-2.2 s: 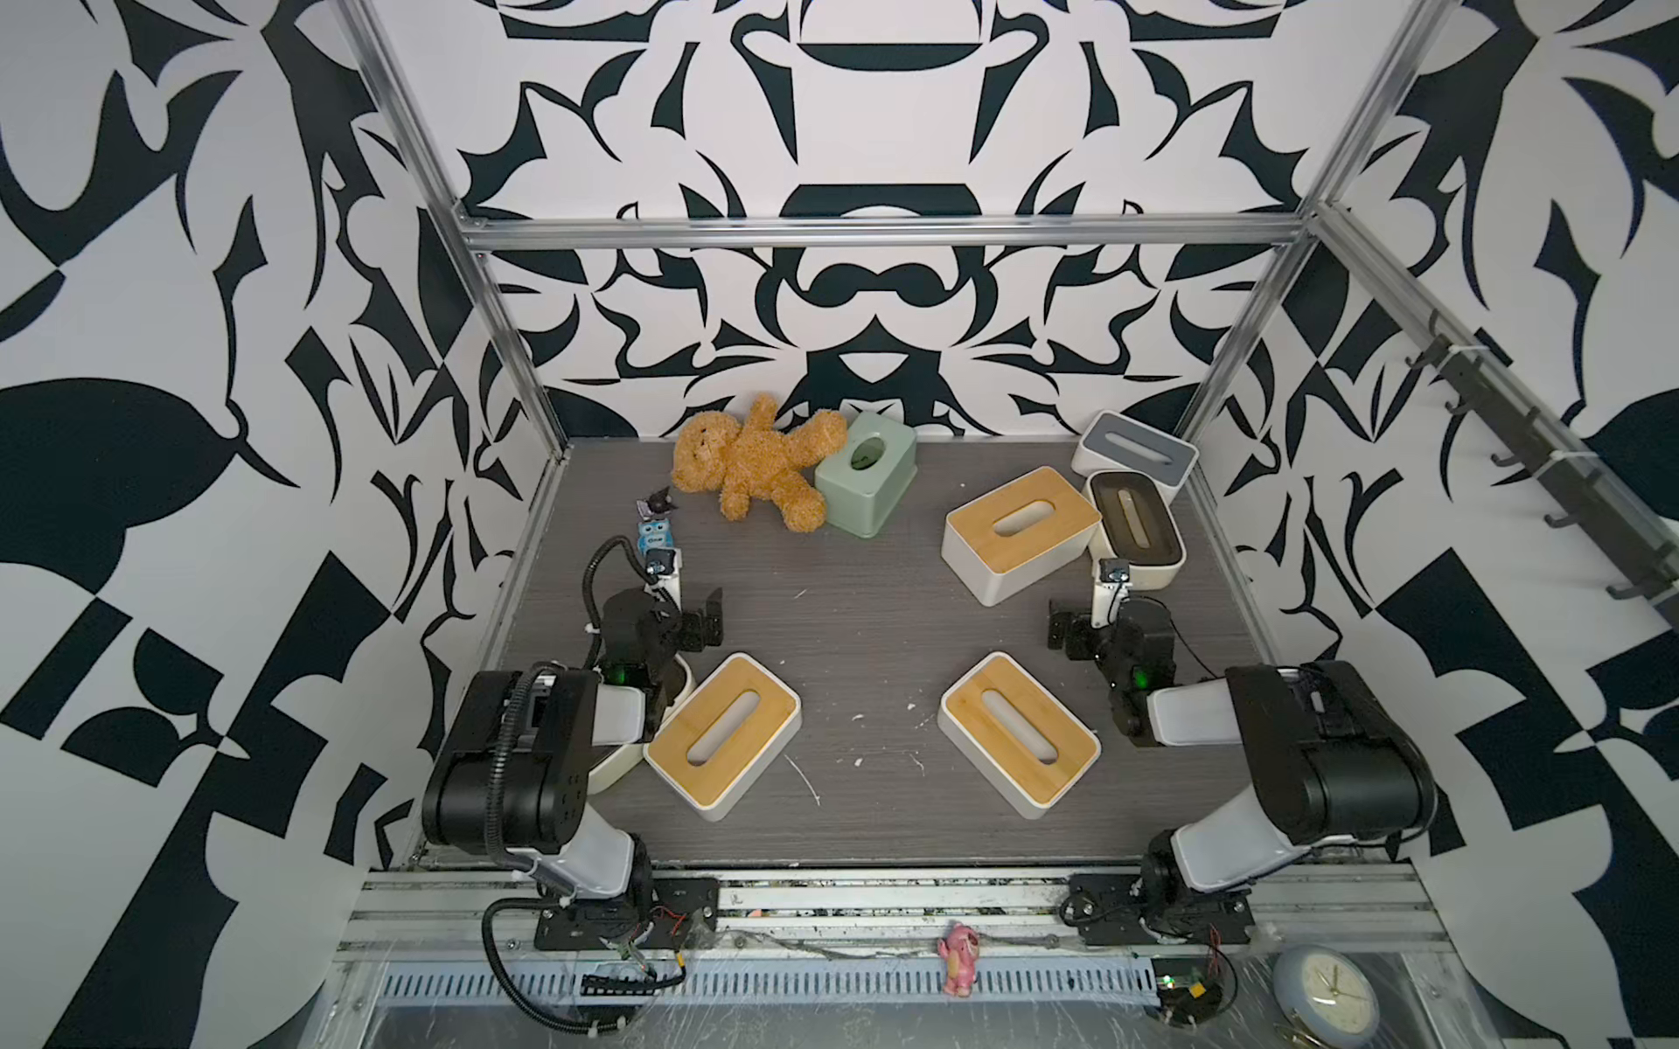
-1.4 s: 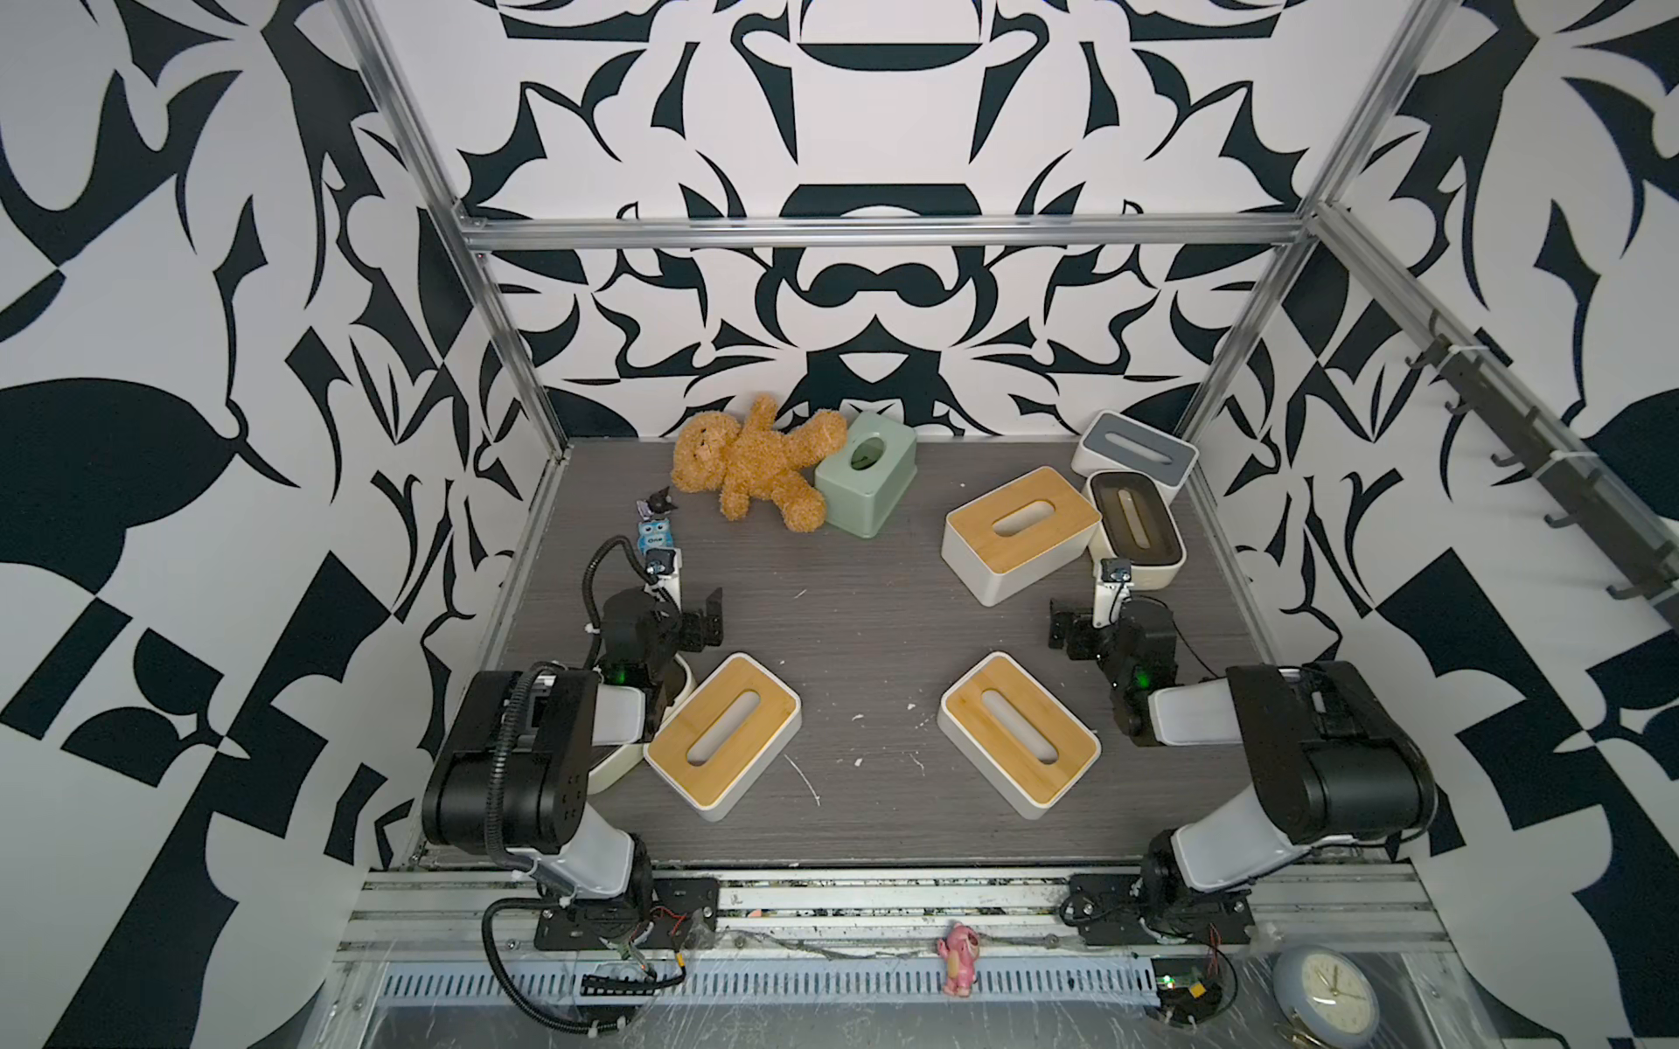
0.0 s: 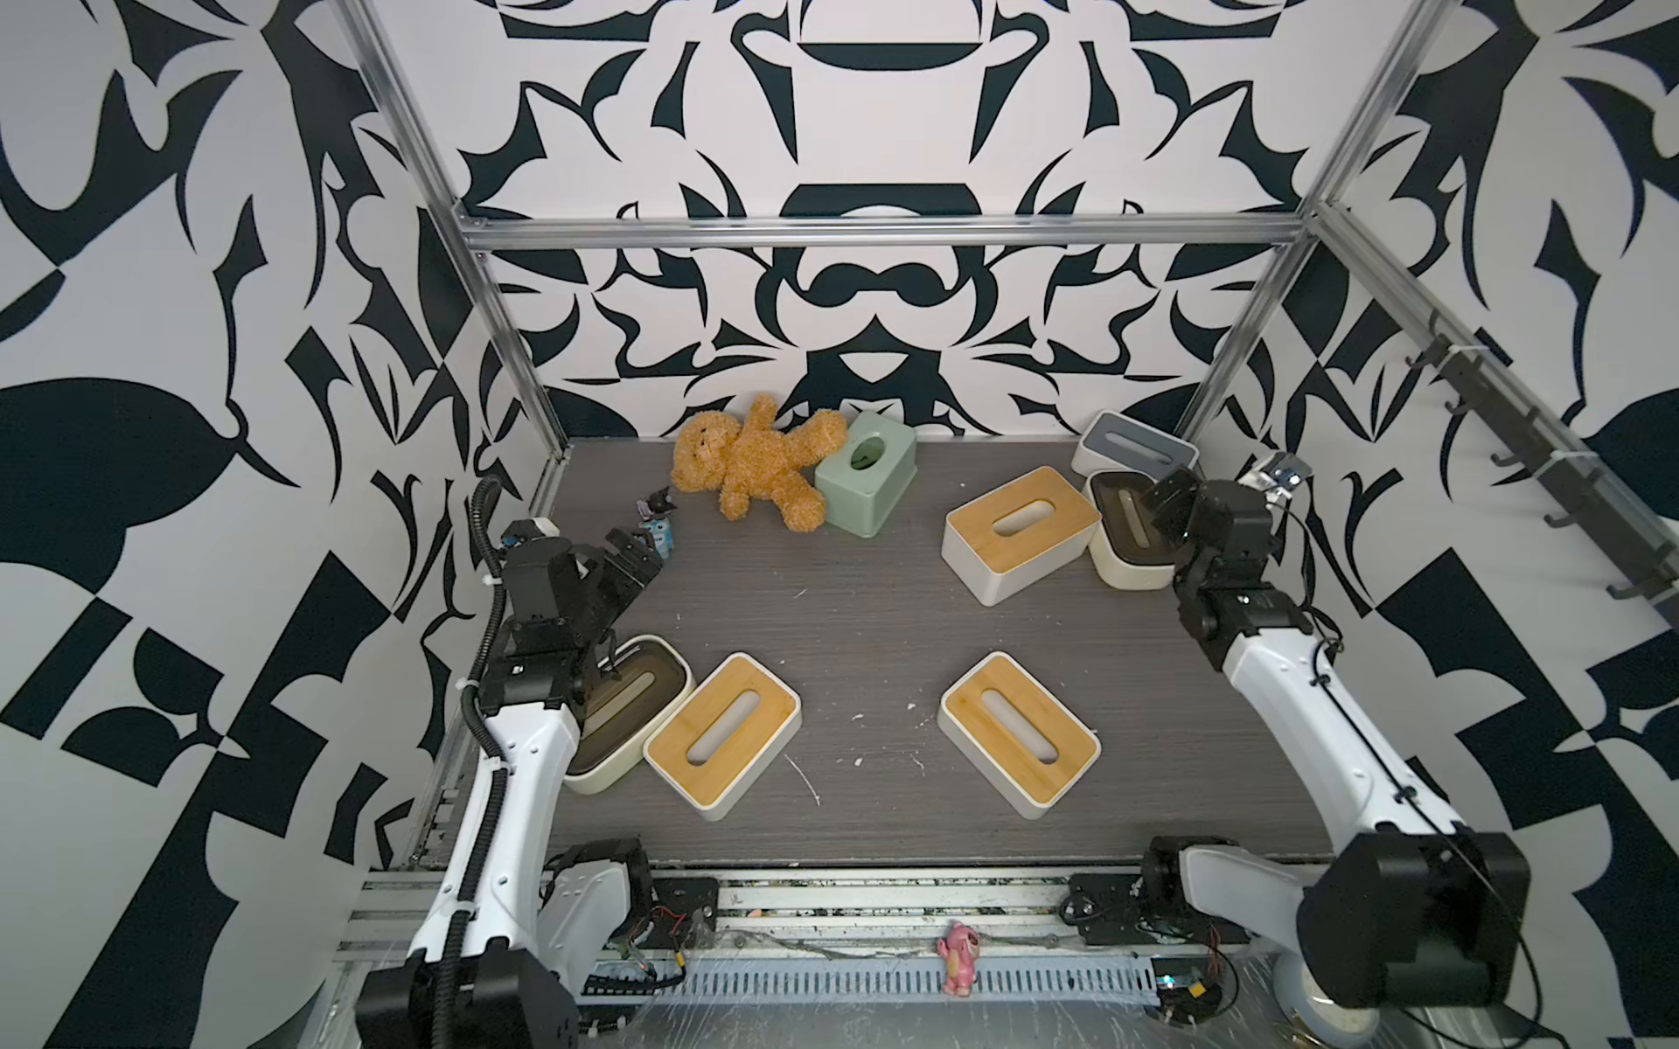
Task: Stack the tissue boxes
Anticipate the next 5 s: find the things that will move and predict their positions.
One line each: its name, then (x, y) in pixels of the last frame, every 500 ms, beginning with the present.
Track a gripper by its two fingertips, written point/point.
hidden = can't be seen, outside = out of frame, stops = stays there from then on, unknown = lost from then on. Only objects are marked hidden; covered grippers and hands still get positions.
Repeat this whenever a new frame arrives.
white tissue box with wooden lid: (1020, 532) (1020, 532) (1011, 538) (990, 548) (929, 572) (913, 577) (906, 586) (896, 605) stops
robot's left gripper: (606, 581)/(650, 532) (738, 614)/(774, 570) (800, 636)/(847, 603) (822, 611)/(869, 578) (839, 567)/(886, 538) (833, 577)/(883, 553) (833, 579)/(882, 556) (823, 620)/(874, 597) (813, 610)/(868, 588) (782, 581)/(844, 565) (754, 598)/(818, 586)
robot's right gripper: (1176, 473)/(1234, 521) (1079, 441)/(1133, 468) (1030, 464)/(1077, 488) (999, 486)/(1044, 507) (948, 513)/(993, 530) (935, 541)/(977, 560) (928, 556)/(970, 574) (921, 576)/(963, 595) (922, 578)/(968, 598) (939, 493)/(989, 523) (894, 453)/(930, 491)

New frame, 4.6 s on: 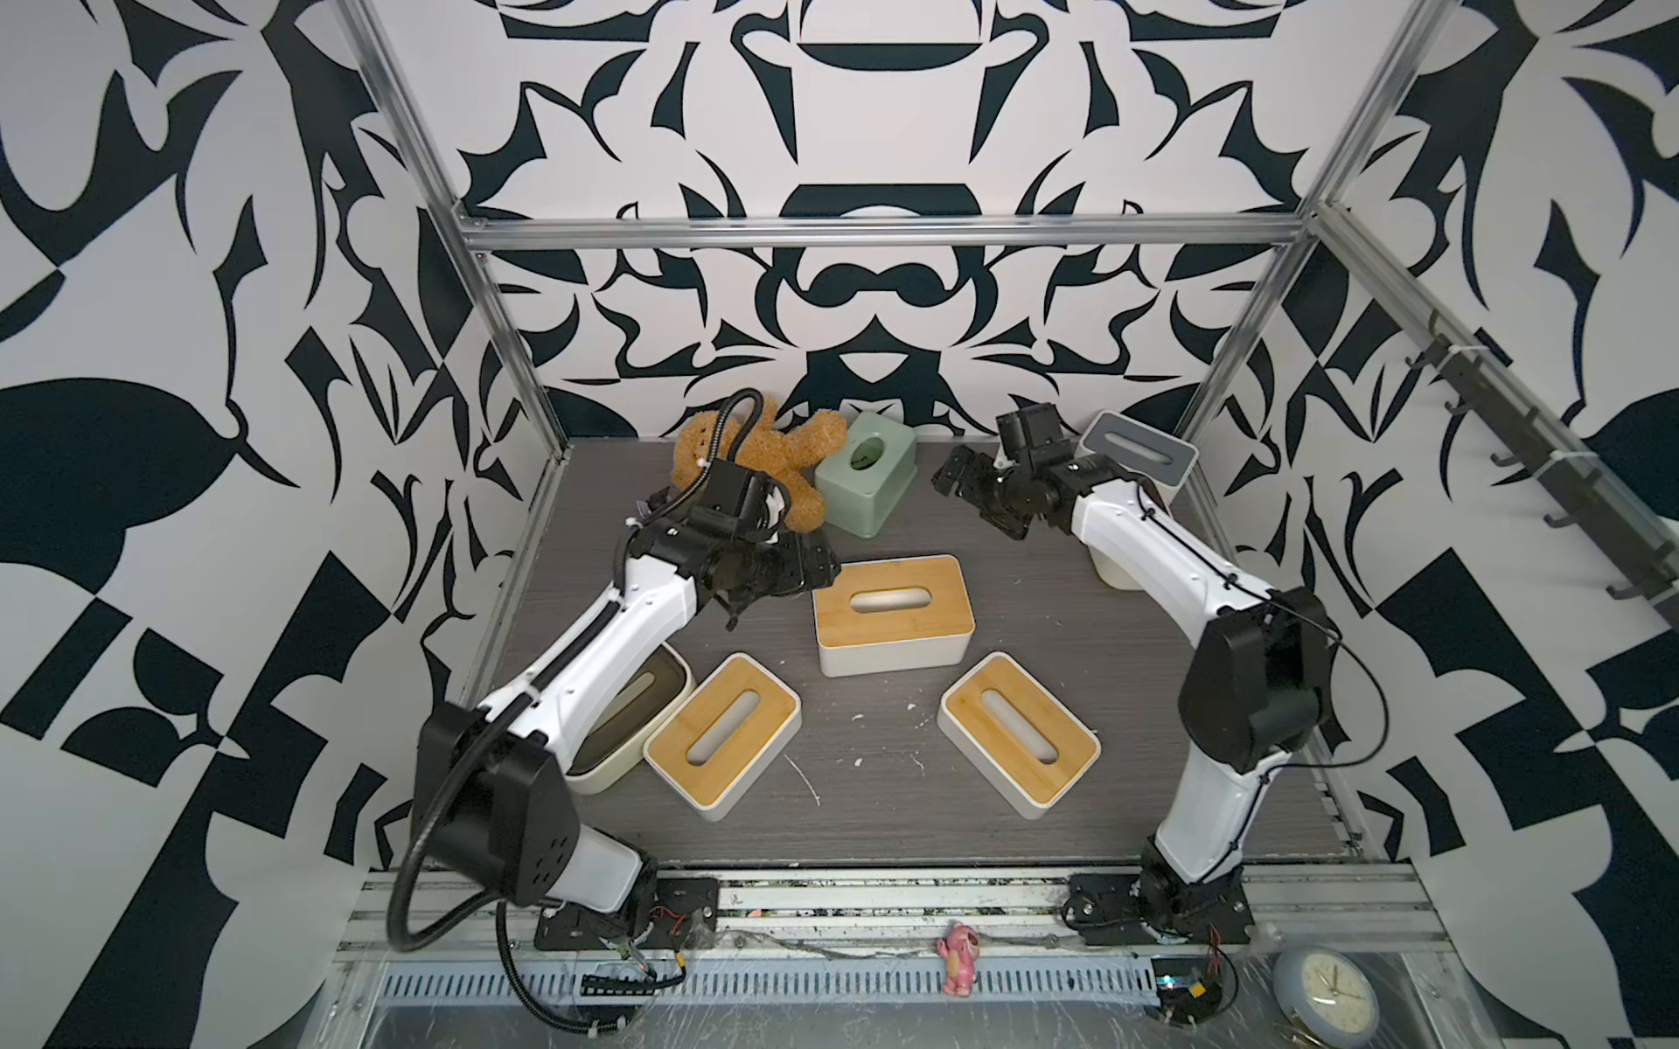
green tissue box: (866, 472) (866, 472) (867, 473) (872, 474) (877, 477) (884, 481) (891, 486) (900, 490) (904, 477) (926, 420) (940, 444)
robot's left gripper: (777, 582)/(840, 567) (753, 600)/(817, 589) (753, 602)/(816, 592) (753, 607)/(816, 597) (750, 606)/(814, 595) (747, 604)/(811, 594) (745, 601)/(809, 592) (741, 602)/(807, 593) (738, 603)/(804, 594) (727, 597)/(795, 593) (736, 583)/(800, 596)
robot's right gripper: (934, 477)/(983, 510) (889, 450)/(922, 488) (879, 447)/(907, 485) (874, 451)/(899, 485) (910, 460)/(934, 483) (942, 443)/(981, 472) (902, 452)/(940, 479) (910, 470)/(934, 488) (923, 465)/(939, 475) (947, 396)/(965, 403) (959, 410)/(977, 404)

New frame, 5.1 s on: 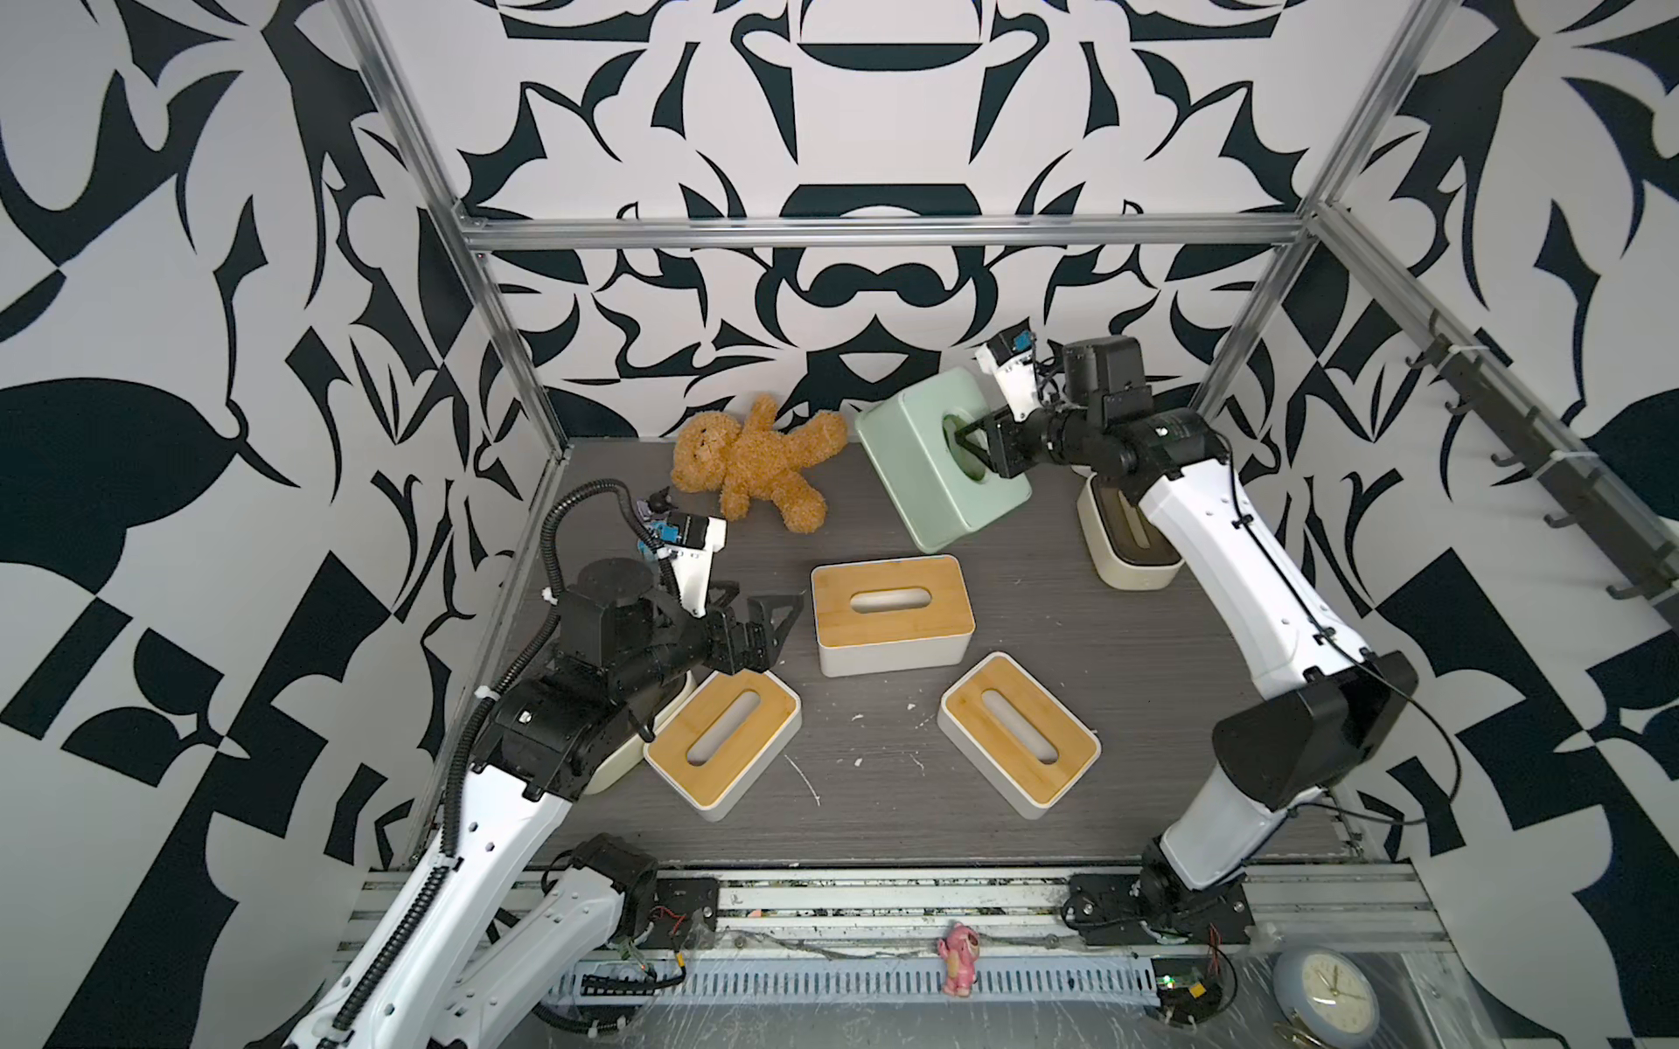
green tissue box: (942, 456) (898, 528) (910, 569) (907, 584) stops
robot's left gripper: (741, 586)/(803, 602) (757, 601)/(813, 621) (755, 614)/(811, 634) (755, 622)/(811, 640) (755, 623)/(810, 640) (755, 623)/(810, 639) (756, 623)/(812, 638) (759, 623)/(815, 632) (767, 602)/(824, 592) (790, 596)/(842, 573) (816, 577)/(868, 554)
robot's right gripper: (957, 432)/(974, 424) (900, 501)/(909, 483) (898, 543)/(899, 523) (887, 563)/(885, 544) (880, 558)/(878, 538) (878, 555)/(875, 526) (875, 552)/(871, 515) (884, 536)/(882, 492) (901, 481)/(955, 433) (1008, 508)/(1054, 536) (954, 512)/(983, 551)

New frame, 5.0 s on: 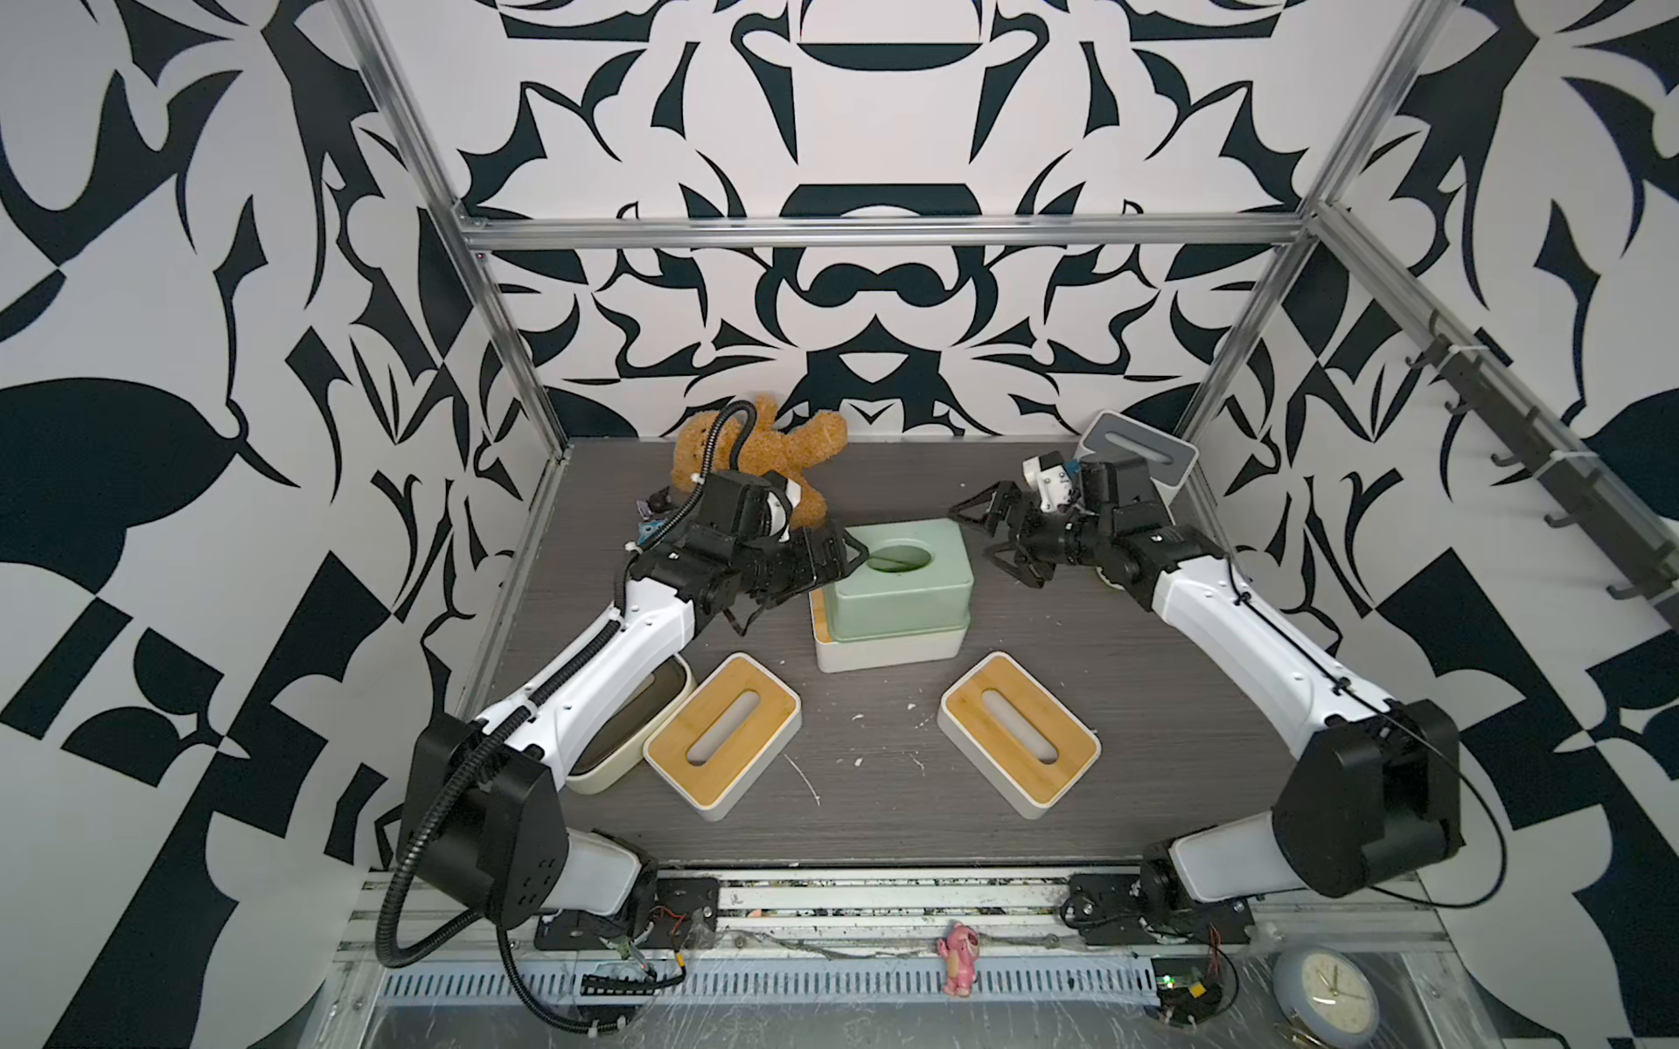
robot's left gripper: (816, 577)/(868, 554) (825, 570)/(877, 548) (825, 566)/(878, 545) (825, 564)/(878, 543) (813, 567)/(868, 545) (753, 587)/(791, 545) (773, 610)/(787, 589) (793, 600)/(806, 582) (800, 585)/(812, 567) (808, 579)/(821, 560) (810, 573)/(823, 554)
robot's right gripper: (954, 512)/(983, 551) (932, 517)/(959, 556) (928, 516)/(955, 555) (928, 516)/(955, 555) (930, 509)/(960, 548) (987, 519)/(1008, 554) (980, 564)/(997, 591) (978, 578)/(990, 599) stops

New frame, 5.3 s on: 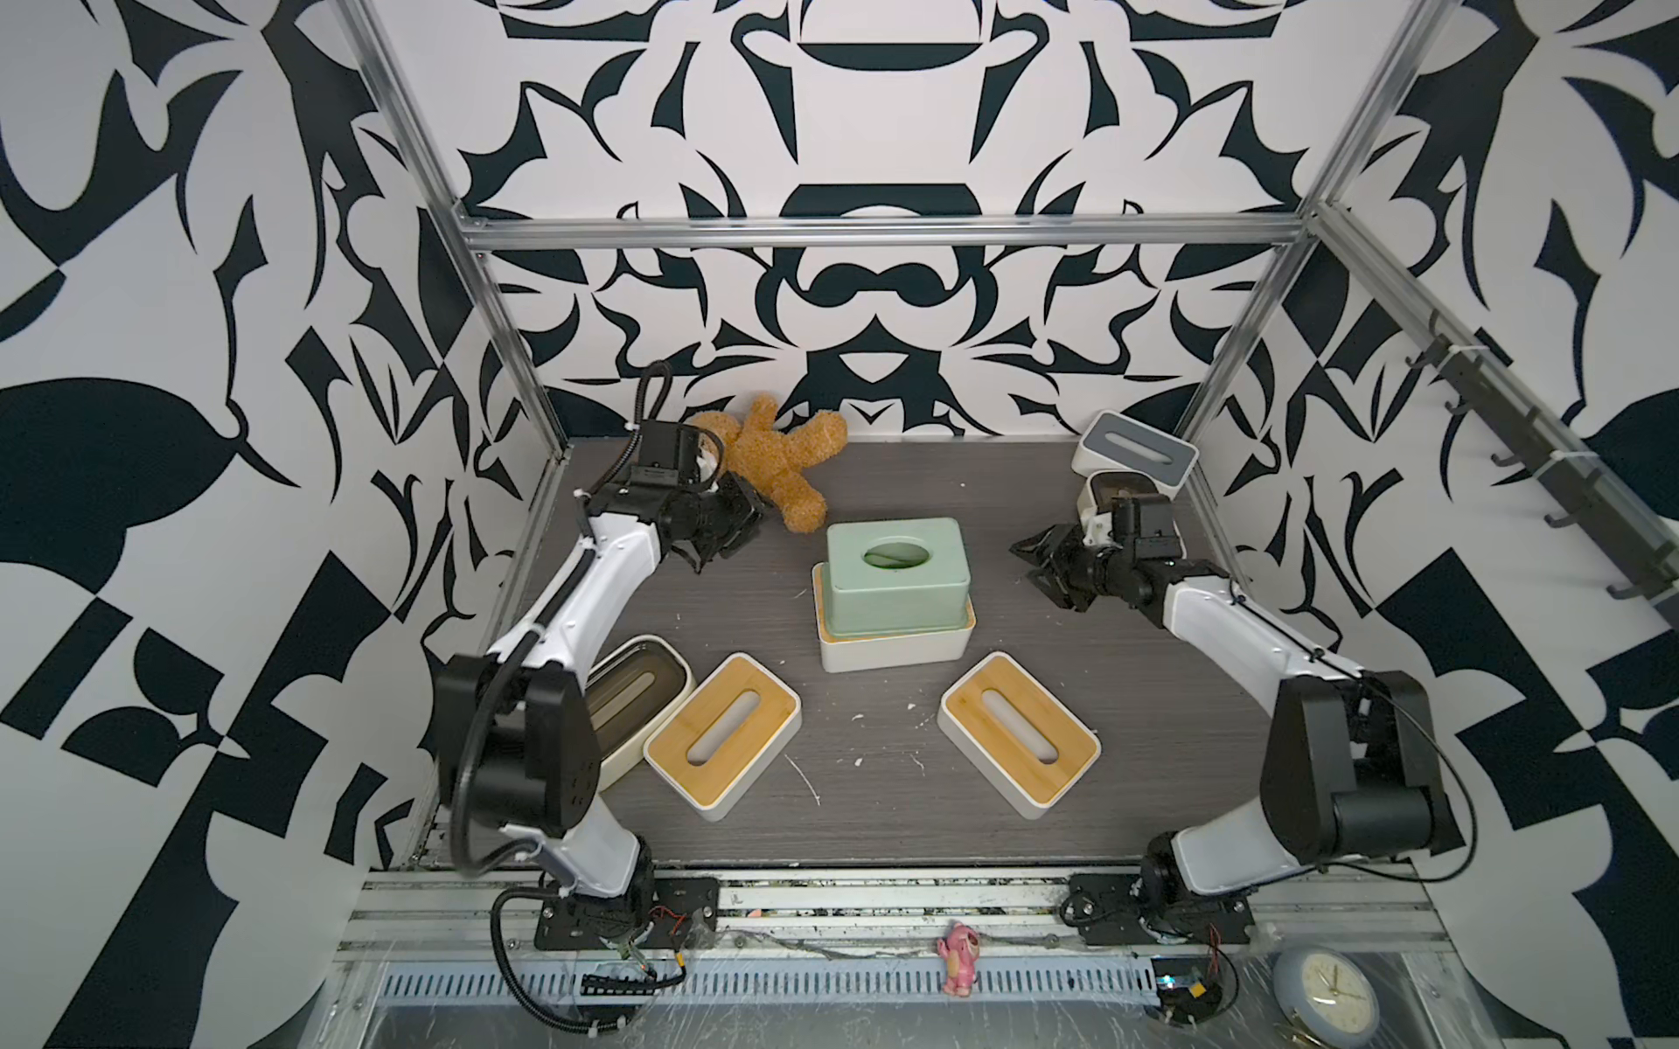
white tissue box with wooden lid: (724, 734) (724, 734) (724, 734) (730, 731) (746, 725) (758, 720) stops
robot's left gripper: (760, 530)/(779, 510) (657, 678)/(720, 633) (651, 771)/(712, 721) (669, 785)/(729, 735) (703, 783)/(763, 742) (701, 735)/(773, 717) (701, 694)/(767, 690) (699, 696)/(757, 695) (711, 702)/(763, 700) (721, 723)/(769, 720) (715, 744)/(752, 738)
robot's right gripper: (1012, 549)/(1025, 574) (1028, 543)/(1063, 584) (1042, 551)/(1079, 587) (1034, 567)/(1068, 602) (1027, 570)/(1058, 606) (1030, 570)/(1061, 605) stops

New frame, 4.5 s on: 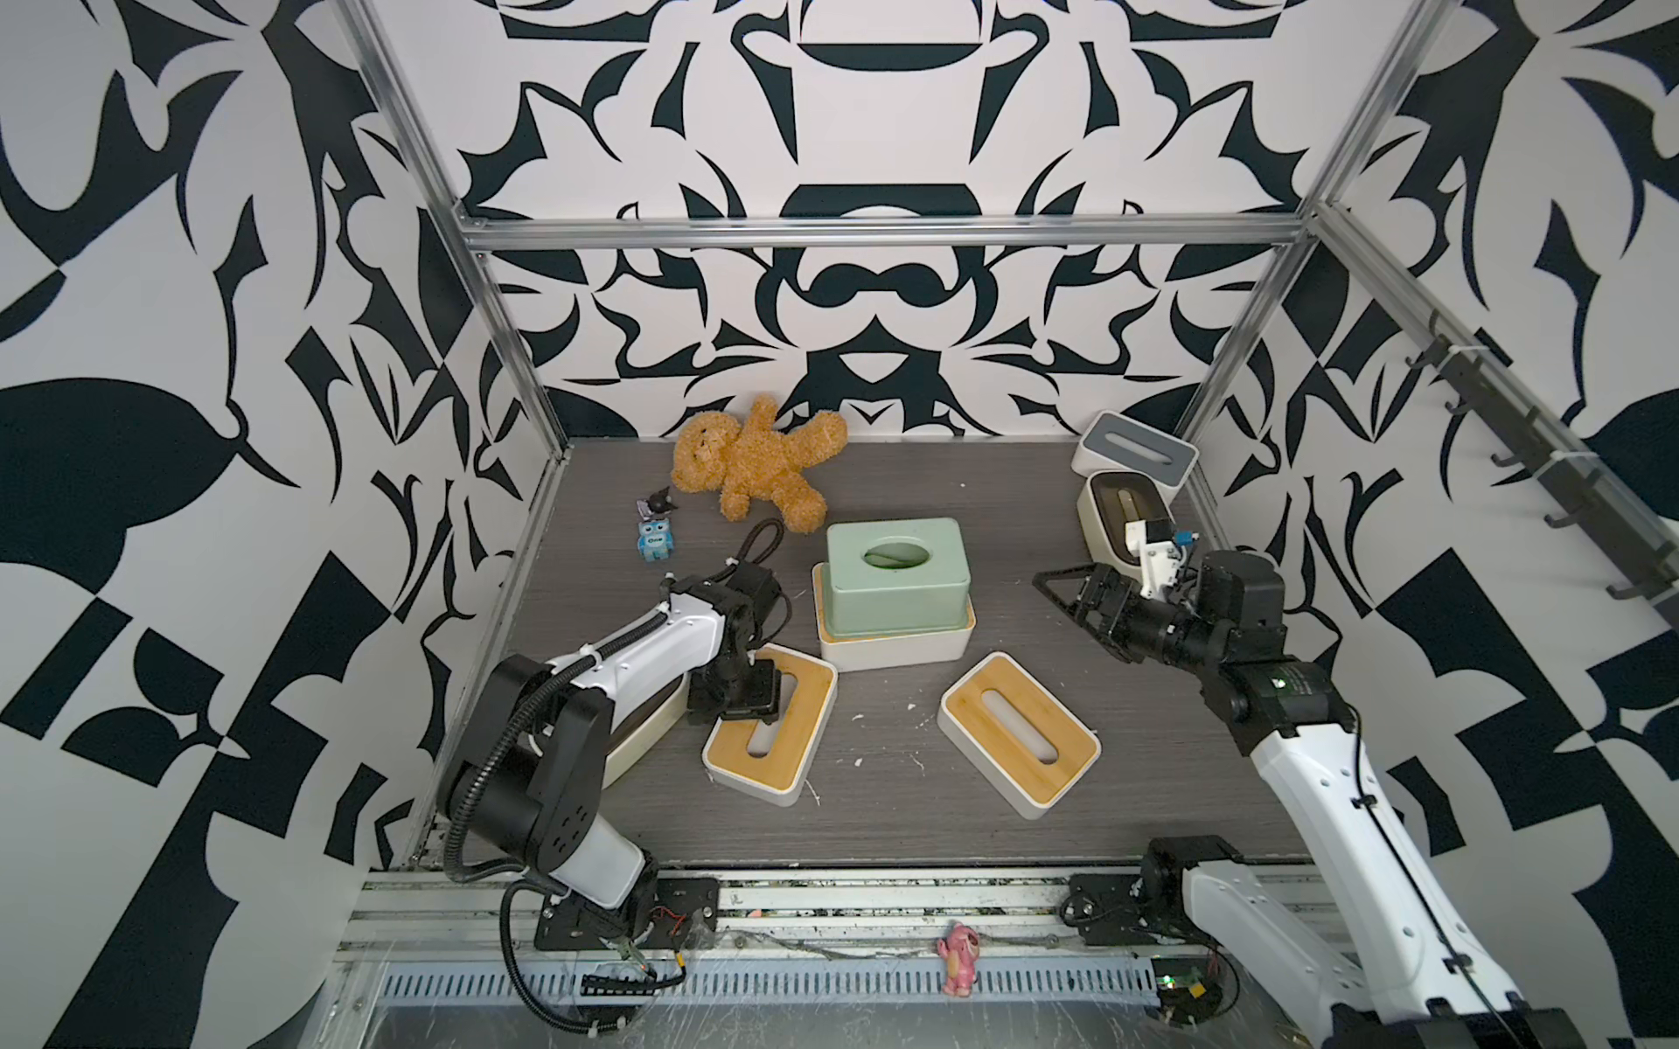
white tissue box with wooden lid: (771, 724) (761, 721) (762, 686) (777, 606) (871, 590) (891, 619) (886, 619) (884, 620) (884, 627) (881, 632) (871, 595)
robot's left gripper: (721, 723)/(769, 720) (715, 744)/(752, 738) (709, 732)/(746, 722) (730, 615)/(767, 619) (820, 575)/(849, 598) (848, 594)/(871, 624) (843, 589)/(865, 621) (839, 589)/(861, 621) (837, 581)/(867, 625) (814, 563)/(862, 627) (699, 511)/(784, 548)
robot's right gripper: (1038, 580)/(1066, 606) (1038, 579)/(1065, 605) (1043, 561)/(1073, 588) (1051, 522)/(1080, 555) (986, 526)/(1009, 545) (934, 567)/(962, 577) (934, 581)/(954, 590) (930, 583)/(949, 592) (930, 587)/(949, 595) (928, 590)/(946, 599) (920, 553)/(939, 566)

